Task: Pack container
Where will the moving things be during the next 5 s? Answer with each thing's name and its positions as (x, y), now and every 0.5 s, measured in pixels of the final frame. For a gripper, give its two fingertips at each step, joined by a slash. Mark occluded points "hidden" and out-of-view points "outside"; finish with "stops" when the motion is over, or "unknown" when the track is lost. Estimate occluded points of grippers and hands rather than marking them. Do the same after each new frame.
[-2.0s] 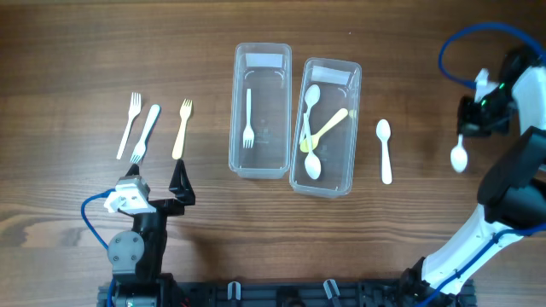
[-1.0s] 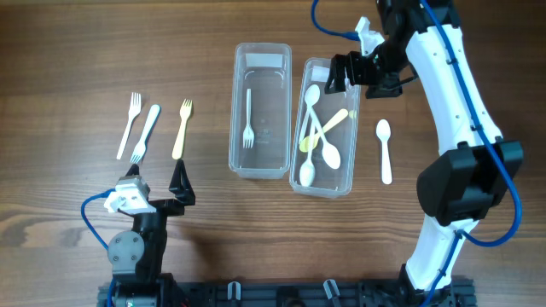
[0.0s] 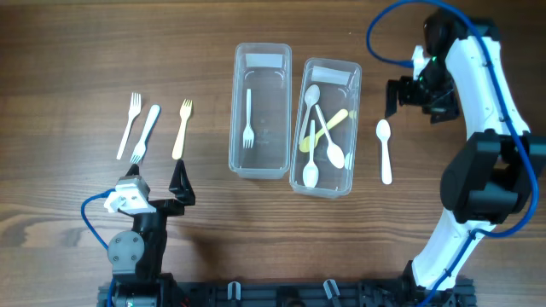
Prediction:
white spoon with wide handle: (385, 150) (385, 150) (385, 150) (385, 150) (385, 150) (385, 150) (386, 140) (394, 89) (339, 106) (312, 132) (314, 142)
robot's right gripper: (387, 116)/(429, 121) (382, 121)/(422, 125) (374, 138)/(414, 141) (370, 137)/(408, 139) (368, 149)/(405, 150) (367, 150)/(403, 150) (384, 153)/(385, 153) (395, 97)/(397, 97) (342, 83)/(347, 84) (339, 78)/(380, 86) (427, 53)/(470, 70)

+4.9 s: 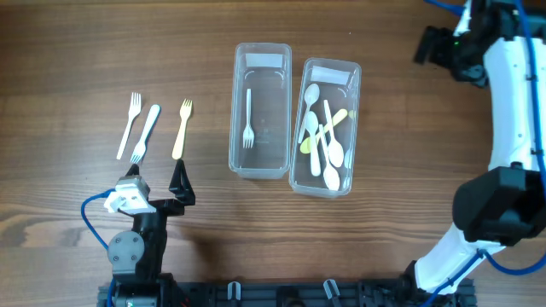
robot's left gripper: (138, 165)/(180, 160) (138, 165)/(180, 160) (144, 161)/(183, 158) (135, 162)/(178, 152) (137, 126)/(181, 113) (148, 119)/(188, 110) (156, 113)/(195, 109) (159, 123)/(197, 120) (171, 129)/(209, 128) (162, 135)/(198, 130) (163, 139)/(200, 135)
robot's right gripper: (417, 57)/(459, 73) (445, 49)/(484, 70) (451, 37)/(490, 58) stops

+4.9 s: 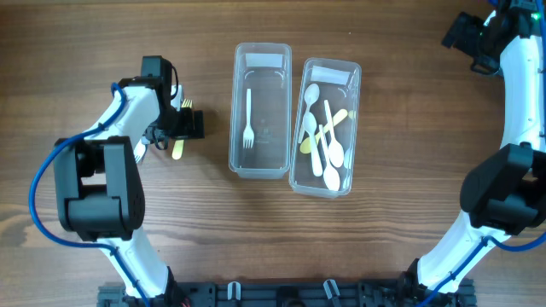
yellow plastic fork: (182, 129) (180, 129) (178, 125) (190, 101) (243, 75) (275, 109) stops
robot's left gripper: (163, 138)/(200, 135) (161, 138)/(199, 134) (178, 131)/(180, 131) (180, 90)/(180, 90) (251, 75)/(253, 75) (238, 81)/(269, 84) (141, 84)/(185, 76) (96, 114)/(140, 101) (113, 122)/(154, 113) (123, 115)/(161, 113) (130, 113)/(167, 112)

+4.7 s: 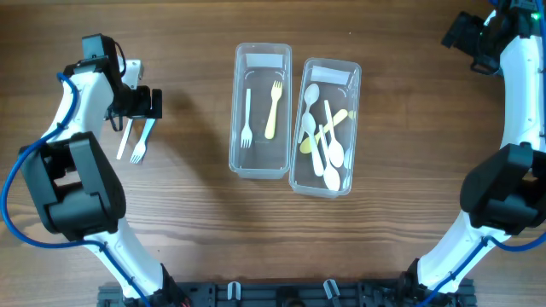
light blue plastic fork: (145, 135) (145, 135) (145, 135) (151, 136) (174, 124) (218, 95) (258, 91) (265, 115) stops
robot's left gripper: (123, 112)/(161, 111) (135, 113)/(172, 113) (141, 126)/(176, 125) (152, 132)/(166, 131) (159, 131)/(160, 131) (202, 66)/(203, 66) (253, 78)/(264, 79) (178, 75)/(220, 72) (84, 124)/(127, 118) (103, 112)/(142, 112) (111, 122)/(149, 122)

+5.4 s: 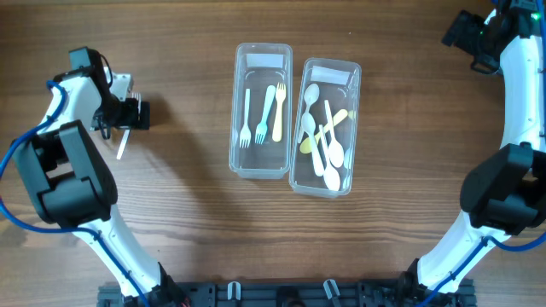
white plastic fork: (130, 123) (130, 123) (183, 77) (245, 53) (253, 123) stops
robot's left gripper: (113, 124)/(150, 124) (126, 120)/(135, 120) (132, 91)/(132, 91) (247, 52)/(251, 53) (224, 51)/(263, 60) (154, 65)/(204, 69) (133, 85)/(188, 80) (143, 90)/(196, 84) (125, 85)/(178, 82) (129, 148)/(173, 141) (136, 164)/(176, 157)

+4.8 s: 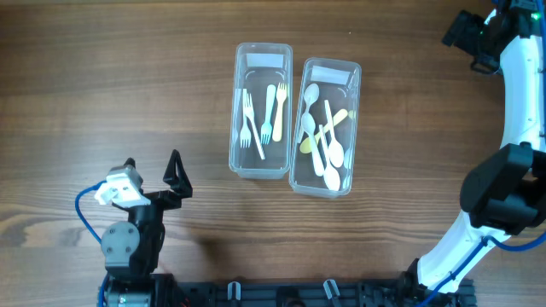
robot's right gripper: (452, 36)/(491, 57) (452, 36)/(491, 57) (452, 36)/(491, 57) (452, 36)/(491, 57) outside/(542, 3) (492, 62)/(535, 86) (428, 127)/(483, 131) (408, 145)/(458, 147) (403, 155)/(451, 157) stops

